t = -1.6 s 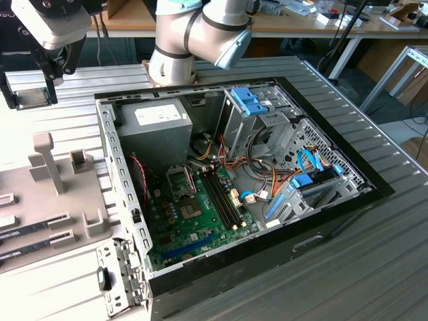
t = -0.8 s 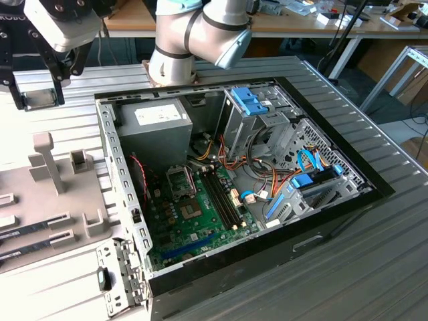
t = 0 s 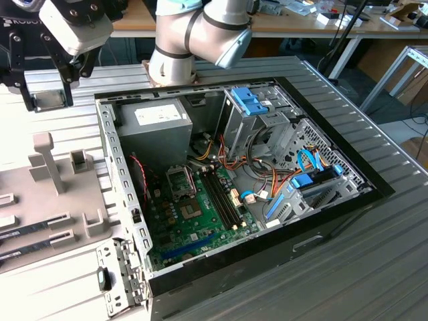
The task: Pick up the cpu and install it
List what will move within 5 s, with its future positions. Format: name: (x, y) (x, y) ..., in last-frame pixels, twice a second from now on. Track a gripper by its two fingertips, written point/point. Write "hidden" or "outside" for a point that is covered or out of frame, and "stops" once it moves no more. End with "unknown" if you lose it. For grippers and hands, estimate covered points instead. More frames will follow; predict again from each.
square silver CPU chip: (49, 100) (55, 101) (61, 102) (68, 102) (75, 103) (96, 104) (126, 106) (131, 107) (137, 107) (143, 108) (148, 109)
gripper: (65, 100)/(32, 104) (72, 102)/(39, 106) (78, 102)/(46, 106) (83, 103)/(52, 107) (90, 103)/(59, 107) (97, 104)/(67, 108) (131, 106)/(105, 110) (144, 107)/(119, 111) (149, 108)/(125, 111) (155, 108)/(131, 112) (159, 109)/(135, 113)

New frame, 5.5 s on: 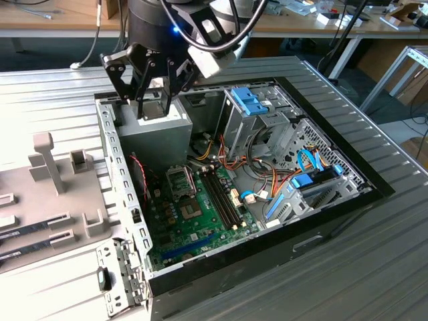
square silver CPU chip: (152, 110) (156, 112) (160, 114) (164, 117) (168, 119) (173, 123) (177, 126) (181, 129) (185, 132) (188, 134) (190, 136)
gripper: (163, 110)/(140, 114) (167, 111)/(145, 115) (171, 113)/(148, 116) (174, 116)/(152, 119) (178, 118)/(156, 122) (182, 122)/(161, 126) (186, 125)/(164, 129) (191, 129)/(169, 133) (194, 131)/(173, 136) (197, 133)/(176, 138) (199, 135)/(178, 140)

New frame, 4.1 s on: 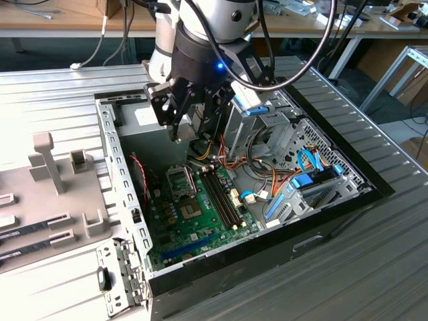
square silver CPU chip: (186, 132) (188, 135) (191, 137) (193, 139) (195, 141) (197, 144) (199, 148) (201, 152) (203, 156) (205, 159) (206, 162)
gripper: (194, 132)/(174, 136) (197, 134)/(177, 138) (199, 136)/(179, 140) (201, 138)/(180, 143) (203, 141)/(182, 145) (205, 143)/(184, 148) (207, 146)/(187, 151) (209, 149)/(189, 154) (210, 152)/(190, 157) (211, 156)/(191, 161) (212, 160)/(193, 165)

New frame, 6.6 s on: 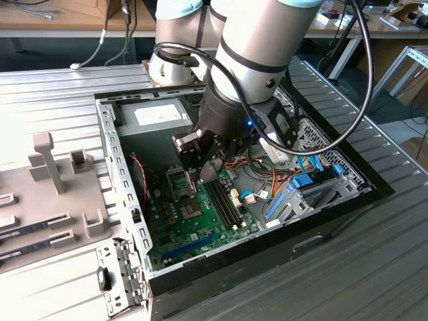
square silver CPU chip: (208, 172) (209, 175) (210, 179) (211, 182) (211, 183) (211, 185) (211, 186) (211, 187) stops
gripper: (215, 169)/(195, 175) (215, 171)/(195, 177) (216, 175)/(196, 181) (217, 178)/(197, 184) (218, 181)/(198, 187) (218, 182)/(198, 189) (218, 182)/(198, 189) (218, 183)/(198, 190) stops

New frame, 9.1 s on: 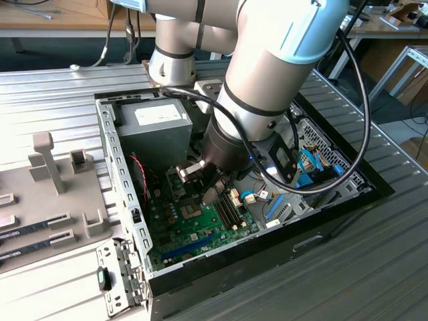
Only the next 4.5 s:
square silver CPU chip: (210, 196) (210, 196) (210, 197) (210, 197) (209, 198) (208, 199) (207, 200) (206, 202) stops
gripper: (217, 192)/(198, 198) (217, 192)/(198, 199) (217, 193)/(198, 199) (216, 193)/(197, 200) (216, 193)/(197, 200) (216, 193)/(197, 200) (214, 195)/(194, 201) (213, 197)/(194, 204) stops

